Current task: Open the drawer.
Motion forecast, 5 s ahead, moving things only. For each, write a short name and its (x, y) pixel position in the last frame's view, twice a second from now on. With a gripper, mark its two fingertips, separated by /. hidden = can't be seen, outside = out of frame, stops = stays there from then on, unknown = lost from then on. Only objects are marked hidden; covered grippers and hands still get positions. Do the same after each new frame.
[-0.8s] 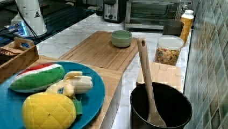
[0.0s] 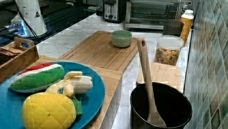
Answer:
black robot gripper: outside outside (89, 35)/(100, 29) (87, 39)/(98, 33) (84, 47)/(95, 40) (80, 54)/(92, 47) (76, 61)/(89, 54) (72, 67)/(86, 60) (68, 73)/(82, 66) (68, 72)/(84, 66) (68, 72)/(85, 66)

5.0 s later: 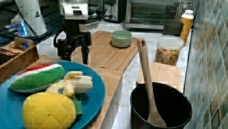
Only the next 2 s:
wooden drawer with black handle: hidden (67, 75) (82, 59) (85, 56) (87, 54)
black robot gripper: (68, 72)/(85, 66) (76, 63)/(92, 58) (92, 50)/(103, 45) (94, 47)/(105, 43) (96, 45)/(106, 41)

